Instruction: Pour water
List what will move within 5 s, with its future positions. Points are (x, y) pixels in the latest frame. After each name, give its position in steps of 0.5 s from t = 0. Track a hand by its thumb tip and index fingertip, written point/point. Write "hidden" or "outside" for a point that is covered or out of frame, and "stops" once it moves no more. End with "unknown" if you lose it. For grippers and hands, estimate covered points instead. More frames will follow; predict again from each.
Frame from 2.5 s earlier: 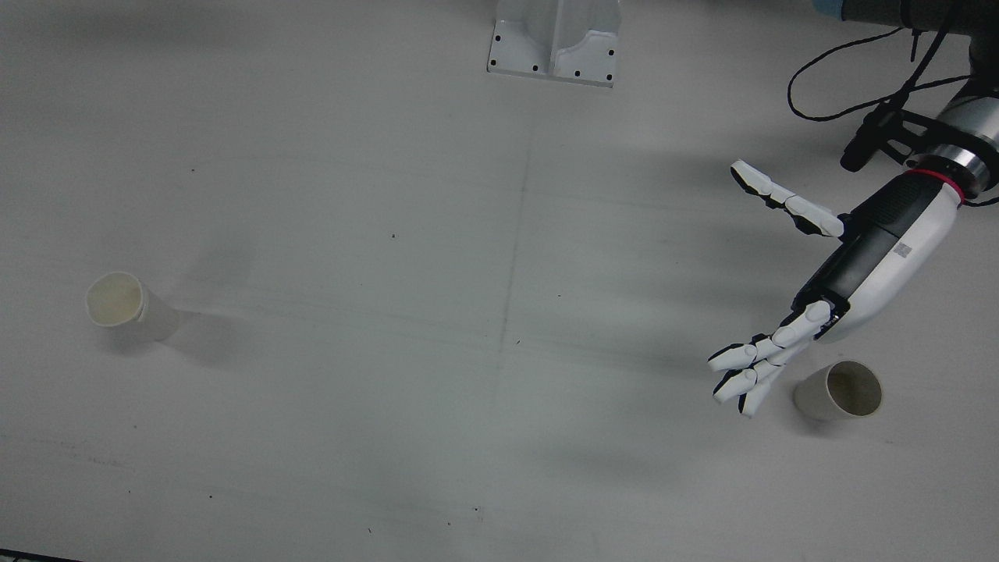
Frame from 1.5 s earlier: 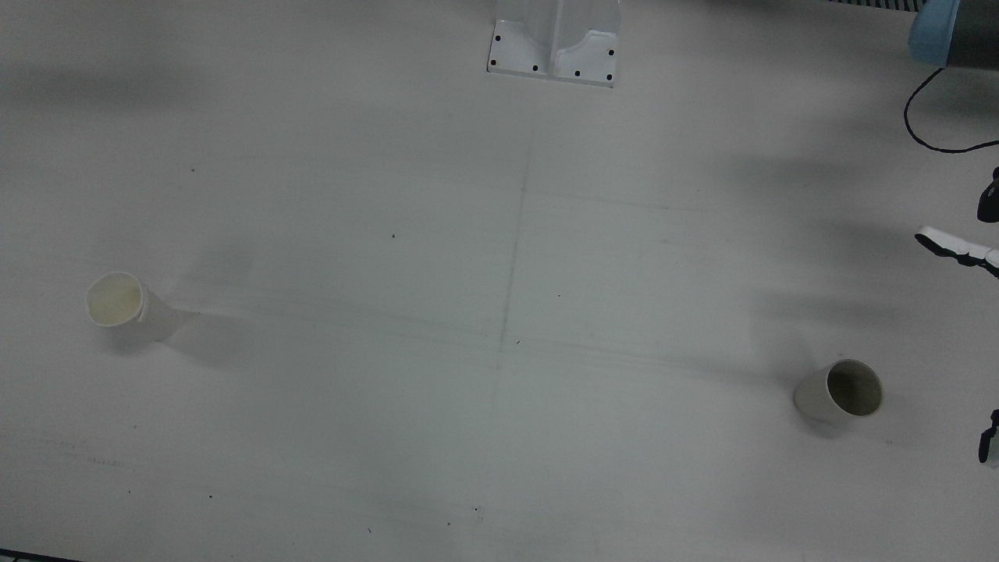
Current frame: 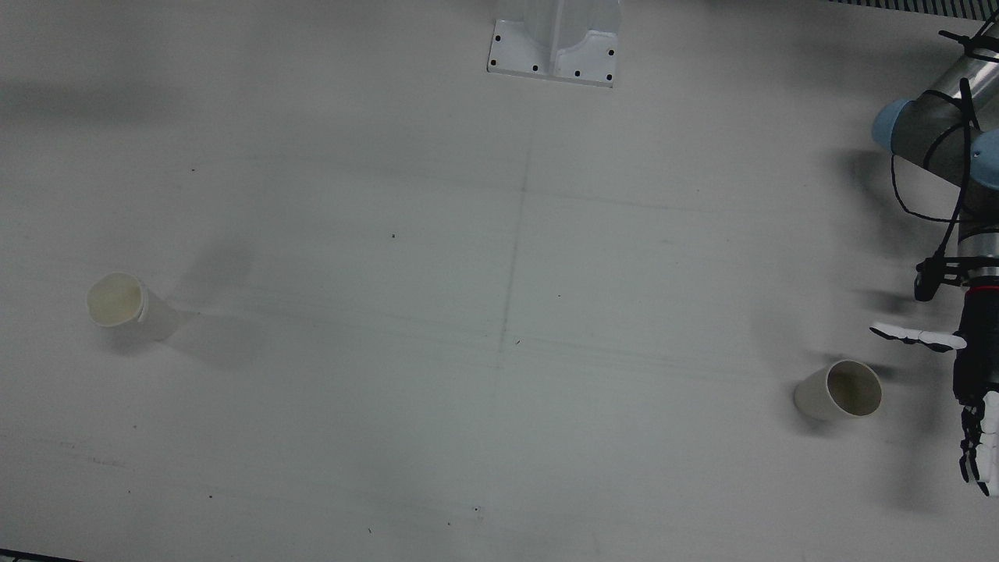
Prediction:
grey paper cup with dark interior: (838, 392) (838, 392) (838, 393) (838, 396) (838, 398) (836, 399) (835, 399) (836, 402) (844, 407) (851, 412) (866, 413)
right robot hand: (873, 326)/(983, 484) (836, 315)/(920, 462) (823, 321)/(894, 463) (825, 338)/(890, 478) (824, 353)/(884, 490) (812, 353)/(861, 488) (800, 353)/(839, 485) (796, 358)/(826, 478) (804, 372)/(829, 464) (813, 385)/(833, 449) (828, 391)/(846, 439)

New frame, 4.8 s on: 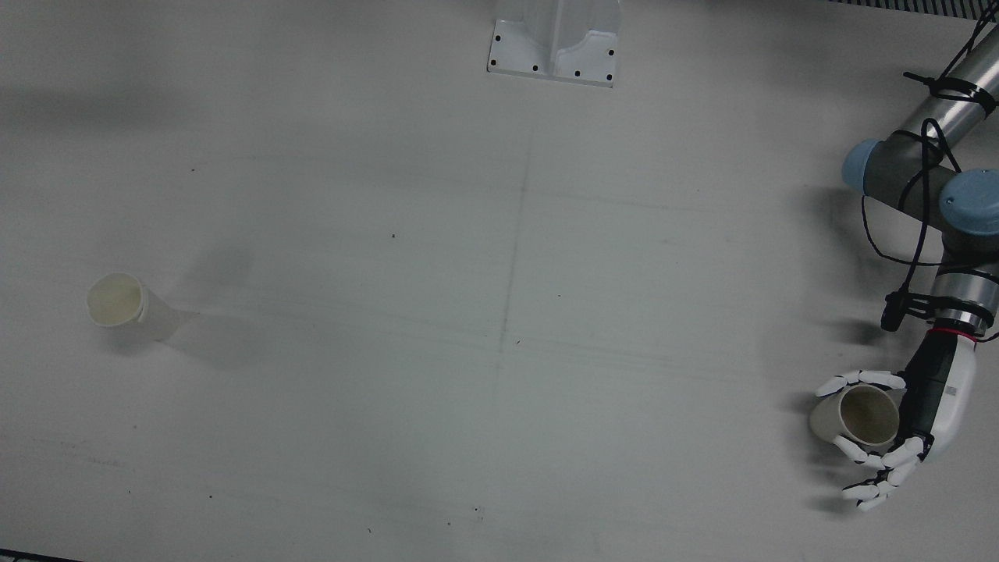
white paper cup: (130, 308) (130, 308) (130, 308) (130, 308) (130, 308) (130, 308) (130, 308) (129, 299) (128, 288) (121, 273) (100, 250)
grey paper cup with dark interior: (855, 415) (881, 410) (905, 399) (928, 378) (943, 364) (944, 365) (946, 367) (946, 368) (947, 369) (929, 368) (869, 363)
left robot hand: outside outside outside outside (119, 258)/(6, 337) (142, 269)/(23, 350) (166, 279)/(39, 363) (169, 282)/(70, 347) (168, 283)/(103, 324) (161, 276)/(119, 302) (143, 250)/(97, 281)
right robot hand: (818, 393)/(835, 440) (842, 388)/(861, 436) (865, 375)/(886, 426) (887, 353)/(909, 405) (901, 339)/(924, 392) (903, 341)/(926, 394) (905, 343)/(927, 395) (906, 345)/(929, 396) (906, 347)/(931, 397) (889, 345)/(911, 395) (831, 336)/(845, 387)

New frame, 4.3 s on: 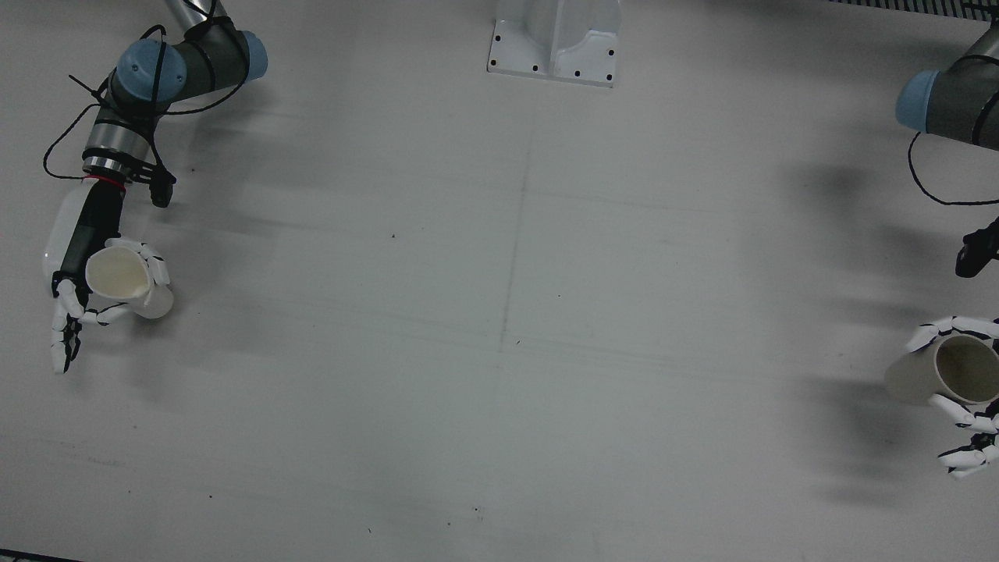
white paper cup: (128, 281) (107, 257) (88, 235) (84, 224) (142, 203) (245, 176) (348, 148) (400, 111) (398, 77) (338, 76) (292, 91)
grey paper cup with dark interior: (947, 370) (888, 365) (818, 354) (698, 314) (617, 275) (565, 238) (513, 201) (493, 188) (496, 192) stops
left robot hand: (167, 284)/(126, 309) (149, 259)/(104, 288) (134, 235)/(85, 268) (133, 221)/(80, 254) (182, 197)/(139, 230) (269, 164)/(246, 198) (356, 132)/(354, 166) (402, 87)/(412, 122) (402, 46)/(416, 82) (343, 50)/(357, 88) (298, 70)/(309, 111)
right robot hand: (907, 348)/(932, 398) (849, 339)/(866, 390) (781, 324)/(790, 375) (665, 284)/(663, 330) (592, 245)/(578, 290) (552, 206)/(525, 253) (512, 167)/(471, 216) (498, 153)/(452, 203) (501, 157)/(455, 206) stops

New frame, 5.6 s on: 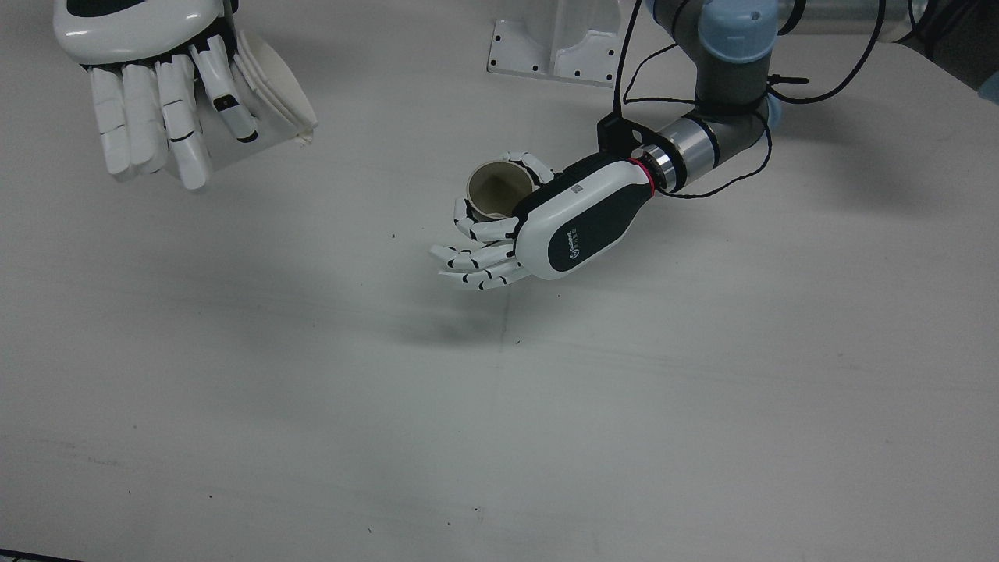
white paper cup: (236, 108) (147, 162) (58, 217) (26, 233) (19, 233) (26, 236) (32, 238) (37, 241) (37, 241) (37, 242) (68, 264)
grey paper cup with dark interior: (499, 194) (642, 287) (785, 381) (886, 425) (960, 446) (965, 442) stops
left robot hand: (243, 94)/(251, 137) (177, 158)/(148, 197) (110, 222)/(45, 258) (79, 240)/(9, 274) (66, 240)/(0, 273) (71, 236)/(0, 275) (77, 233)/(0, 277) (81, 230)/(0, 278) (81, 233)/(0, 279) (81, 235)/(0, 281) (108, 258)/(35, 299)
right robot hand: (504, 156)/(459, 206) (628, 254)/(608, 304) (753, 351)/(757, 403) (850, 400)/(866, 449) (926, 424)/(950, 471) (929, 420)/(955, 467) (932, 416)/(961, 464) (937, 408)/(968, 462) (952, 382)/(983, 476) (967, 357)/(997, 490) (980, 341)/(997, 477)

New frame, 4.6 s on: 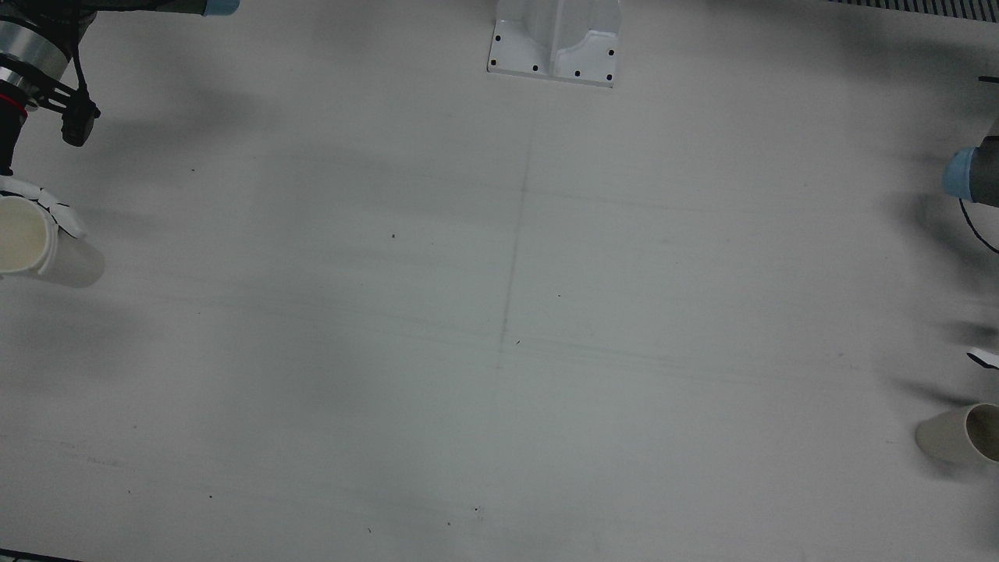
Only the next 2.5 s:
white paper cup: (37, 242) (73, 268) (106, 289) (121, 291) (135, 292) (137, 290)
left robot hand: (81, 236)/(0, 281) (113, 262)/(41, 302) (142, 283)/(74, 323) (162, 275)/(66, 349) (180, 267)/(59, 371) (186, 259)/(59, 368)
right robot hand: (969, 353)/(997, 492) (982, 339)/(997, 475) (993, 328)/(997, 461) outside outside outside

